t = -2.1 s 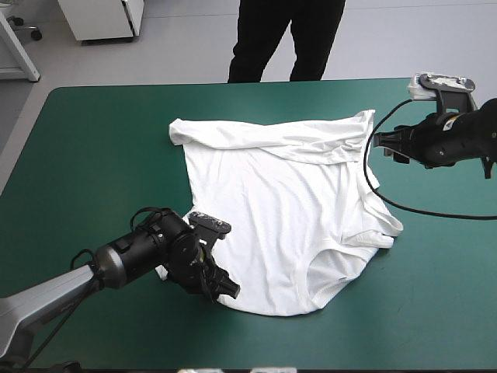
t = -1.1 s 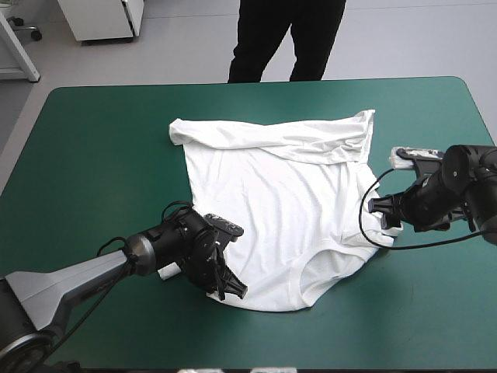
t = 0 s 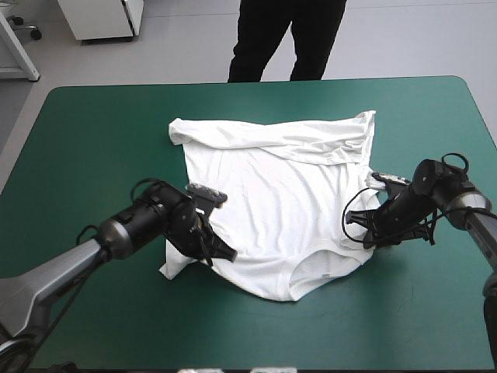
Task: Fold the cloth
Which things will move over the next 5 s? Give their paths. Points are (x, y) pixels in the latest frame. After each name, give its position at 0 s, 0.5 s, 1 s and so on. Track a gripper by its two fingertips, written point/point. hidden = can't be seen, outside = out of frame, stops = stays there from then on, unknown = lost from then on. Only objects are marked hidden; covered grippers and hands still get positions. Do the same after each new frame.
white T-shirt: (276, 200) (271, 133) (245, 111) (251, 115) (262, 160) (269, 180) (269, 190) (269, 203) stops
left gripper: (209, 262)/(207, 257) (134, 83)/(132, 78) (43, 0)/(42, 0) (9, 0)/(9, 0) (66, 5)/(65, 4) (157, 38)/(155, 33) (181, 81)/(180, 76) (195, 112)/(196, 99) (178, 116)/(184, 93) (141, 150)/(151, 124) (140, 217)/(144, 190)
right gripper: (366, 245)/(369, 239) (399, 90)/(402, 85) (444, 0)/(446, 0) (487, 1)/(488, 0) (433, 11)/(436, 6) (368, 46)/(370, 40) (343, 77)/(344, 72) (333, 106)/(339, 92) (333, 95)/(344, 72) (347, 127)/(357, 101) (358, 180)/(366, 152)

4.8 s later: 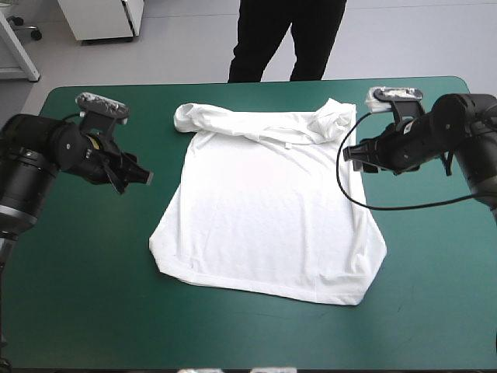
white T-shirt: (269, 205) (269, 205) (269, 205) (269, 205) (269, 205) (269, 203) (268, 195) (268, 187) (262, 167) (251, 137) (240, 132)
left gripper: (123, 186)/(134, 159) (156, 246)/(154, 221) (164, 254)/(163, 236) (164, 253)/(163, 243) (165, 253)/(163, 248) (164, 248)/(163, 244) (163, 228)/(162, 223) (162, 209)/(161, 203) (130, 139)/(129, 135) (75, 31)/(73, 30) (50, 0)/(48, 0)
right gripper: (356, 169)/(365, 142) (360, 190)/(367, 162) (360, 190)/(367, 162) (364, 205)/(371, 177) (369, 232)/(373, 204) (367, 253)/(371, 229) (364, 233)/(367, 216) (361, 213)/(363, 204) (380, 144)/(381, 138) (415, 37)/(418, 31) (421, 2)/(424, 0)

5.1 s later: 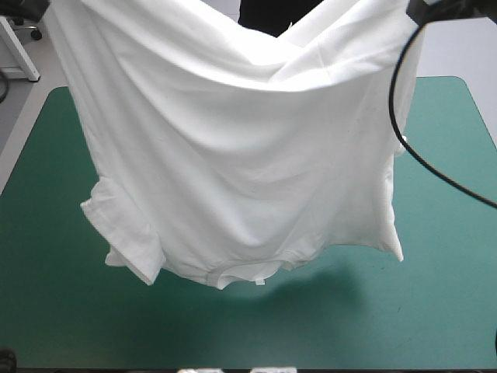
white T-shirt: (237, 134) (259, 88) (263, 81) (266, 130) (261, 167) (256, 205) (253, 232) stops
left gripper: (47, 0)/(45, 0) (116, 0)/(114, 0) (167, 8)/(165, 2) (172, 133)/(171, 128) (156, 203)/(155, 197) (139, 271)/(138, 265) (131, 305)/(128, 294) (134, 306)/(129, 280) (135, 239)/(137, 211) (159, 191)/(160, 167) (166, 190)/(162, 169)
right gripper: (420, 0)/(422, 0) (383, 0)/(385, 0) (344, 14)/(346, 9) (352, 147)/(353, 142) (363, 199)/(365, 193) (375, 248)/(376, 242) (376, 271)/(379, 260) (362, 267)/(369, 240) (369, 219)/(377, 192) (366, 205)/(373, 178) (367, 204)/(374, 177)

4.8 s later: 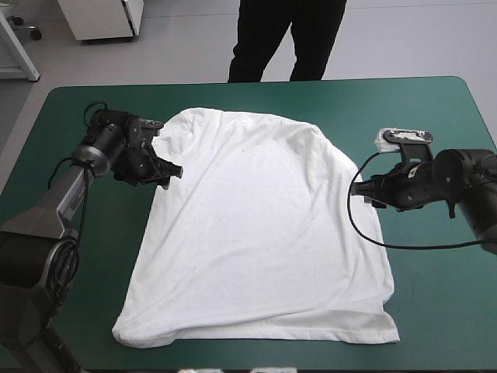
white T-shirt: (253, 235) (253, 235) (253, 235) (253, 235) (253, 235) (254, 233) (265, 198) (258, 144) (258, 123) (260, 99) (258, 108)
left gripper: (165, 188)/(162, 166) (168, 195)/(164, 175) (168, 195)/(164, 180) (167, 194)/(164, 185) (167, 193)/(165, 189) (168, 184)/(165, 180) (153, 129)/(153, 124) (120, 68)/(118, 62) (111, 37)/(109, 31) (125, 22)/(124, 16) (144, 71)/(143, 65)
right gripper: (367, 204)/(374, 177) (367, 204)/(374, 177) (360, 202)/(369, 180) (353, 199)/(364, 184) (348, 198)/(358, 188) (352, 190)/(355, 185) (358, 121)/(359, 115) (375, 80)/(376, 74) (381, 56)/(383, 49) (374, 42)/(375, 36) (358, 79)/(359, 74)

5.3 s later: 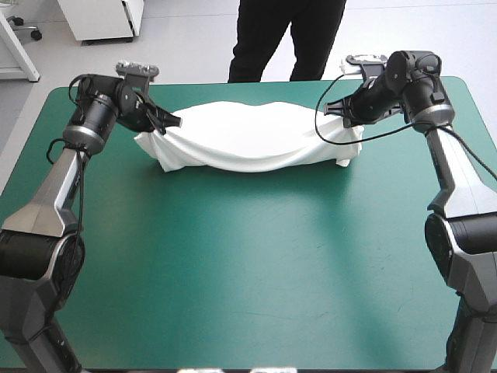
white T-shirt: (255, 137) (254, 176) (251, 212) stops
left gripper: (156, 132)/(155, 127) (145, 219)/(145, 214) (134, 271)/(136, 257) (123, 262)/(128, 234) (114, 230)/(115, 205) (127, 234)/(118, 215) (127, 245)/(120, 235) (124, 237)/(121, 232) (121, 219)/(120, 214) (154, 217)/(153, 212) (177, 224)/(175, 210)
right gripper: (346, 126)/(347, 120) (351, 209)/(353, 203) (353, 265)/(358, 252) (349, 244)/(358, 218) (357, 208)/(365, 181) (363, 210)/(370, 183) (365, 214)/(372, 186) stops

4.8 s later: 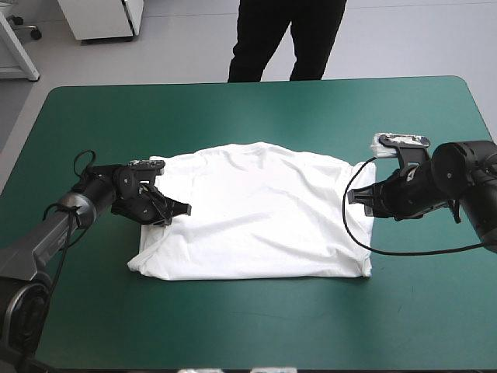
left gripper: (169, 222)/(169, 217) (184, 227)/(181, 203) (179, 223)/(176, 199) (173, 220)/(170, 195) (172, 221)/(170, 196) (172, 223)/(170, 197) (172, 223)/(170, 197) (172, 223)/(170, 197) (171, 223)/(169, 197) (163, 223)/(161, 197) (138, 231)/(139, 204)
right gripper: (367, 215)/(374, 187) (367, 215)/(374, 187) (363, 199)/(371, 173) (359, 181)/(368, 159) (360, 180)/(367, 165) (362, 178)/(365, 172) (345, 171)/(348, 167) (322, 164)/(325, 160) (291, 188)/(296, 182) (288, 185)/(303, 168) (326, 206)/(338, 184)

